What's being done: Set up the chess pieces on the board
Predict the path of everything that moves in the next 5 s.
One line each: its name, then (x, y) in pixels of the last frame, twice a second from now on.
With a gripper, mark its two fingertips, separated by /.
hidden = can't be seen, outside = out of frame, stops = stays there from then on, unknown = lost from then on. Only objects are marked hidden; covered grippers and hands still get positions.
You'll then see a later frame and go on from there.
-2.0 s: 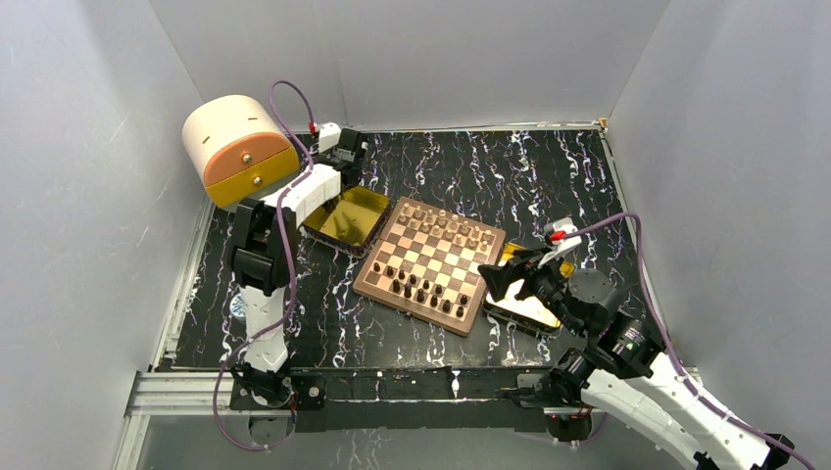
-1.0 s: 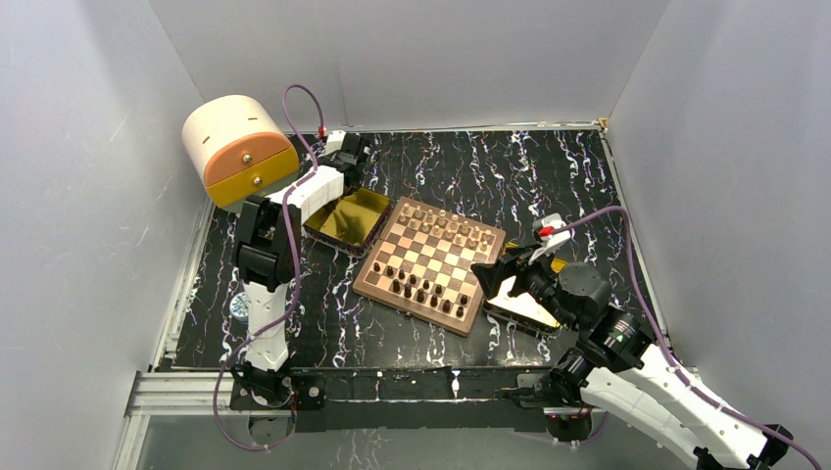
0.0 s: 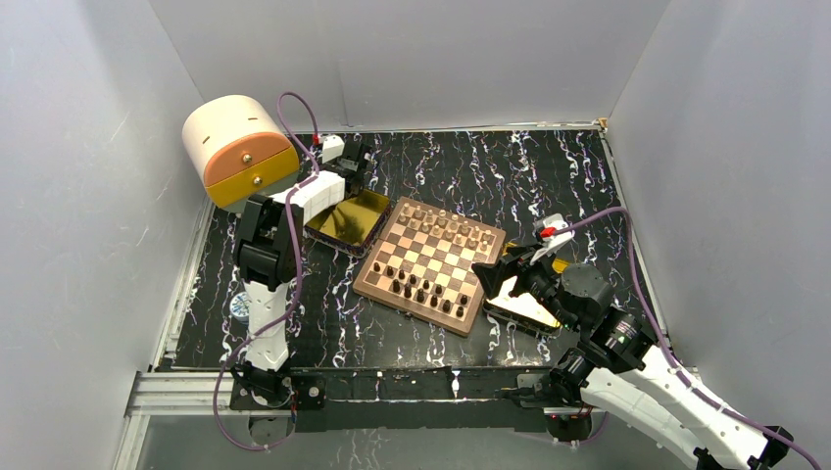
robot's left gripper: (327, 195)/(332, 194) (328, 194)/(332, 193) (331, 193)/(333, 192) (333, 199)/(336, 199) (336, 196)/(339, 196) (340, 185)/(343, 185) (361, 229)/(364, 230) (375, 272)/(378, 272) (373, 272)/(376, 272) (378, 275)/(381, 276) (382, 276)/(385, 277)

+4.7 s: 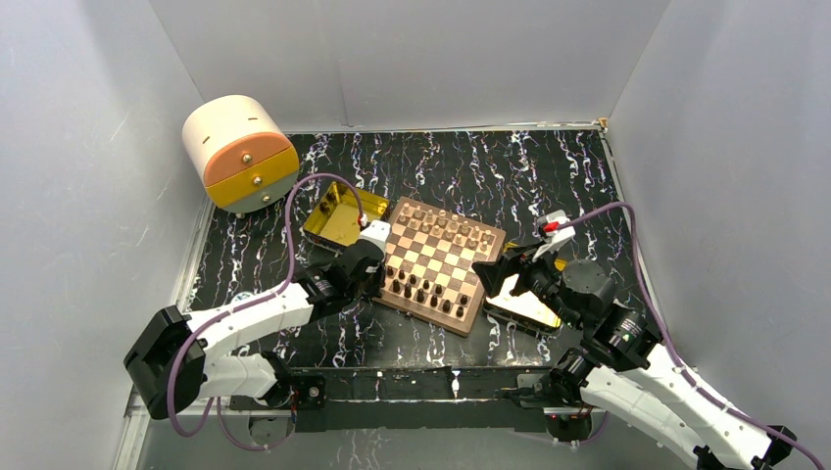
robot's left gripper: (379, 276)/(381, 277) (382, 276)/(385, 277) (381, 277)/(384, 278) (381, 276)/(386, 279) (379, 258)/(395, 262) (344, 213)/(361, 215) (327, 208)/(340, 205) (329, 202)/(335, 198) (325, 201)/(332, 197) stops
robot's right gripper: (473, 262)/(506, 249) (475, 262)/(508, 248) (475, 262)/(507, 248) (473, 262)/(506, 248) (473, 261)/(506, 248) (471, 264)/(503, 251) (469, 263)/(501, 248) (467, 261)/(499, 246) (465, 257)/(498, 242) (463, 257)/(495, 241) (459, 256)/(491, 239)

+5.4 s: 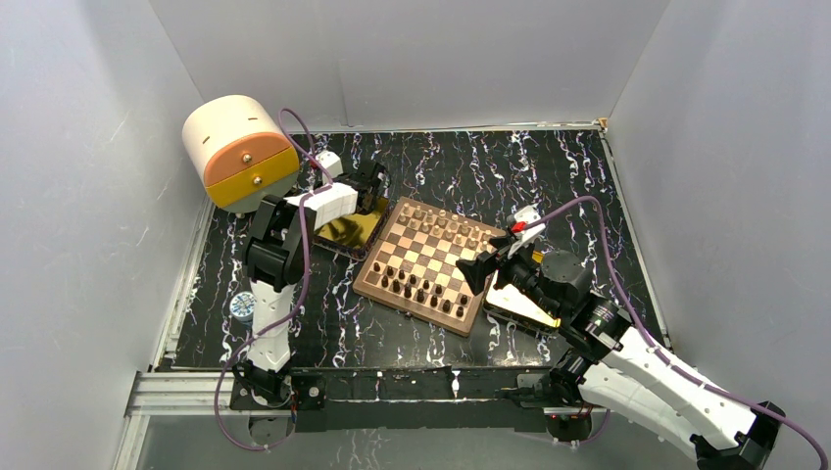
robot's left gripper: (320, 206)/(326, 202) (321, 207)/(325, 204) (325, 206)/(328, 204) (327, 200)/(328, 199) (333, 192)/(335, 191) (324, 191)/(333, 186) (326, 211)/(332, 207) (323, 204)/(330, 199) stops

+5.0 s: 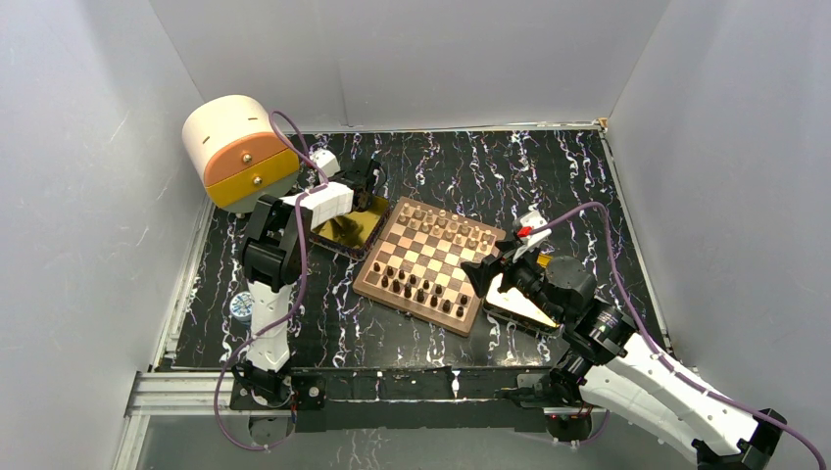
robot's left gripper: (324, 203)/(327, 200) (325, 203)/(329, 200) (331, 204)/(334, 202) (336, 204)/(340, 202) (338, 190)/(342, 189) (351, 237)/(356, 236) (363, 265)/(368, 265) (364, 268)/(369, 268) stops

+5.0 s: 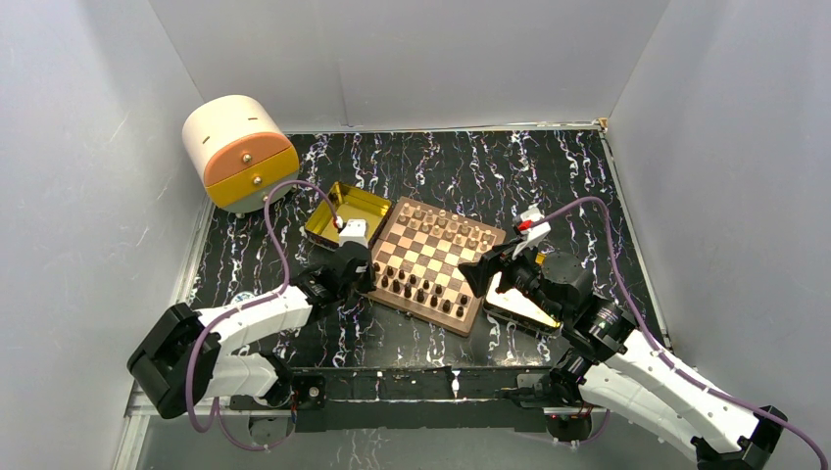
robot's left gripper: (369, 272)/(373, 272) (369, 272)/(376, 273) (365, 273)/(378, 274) (365, 242)/(379, 243) (324, 206)/(336, 204) (336, 198)/(341, 195) (332, 195)/(337, 192) stops

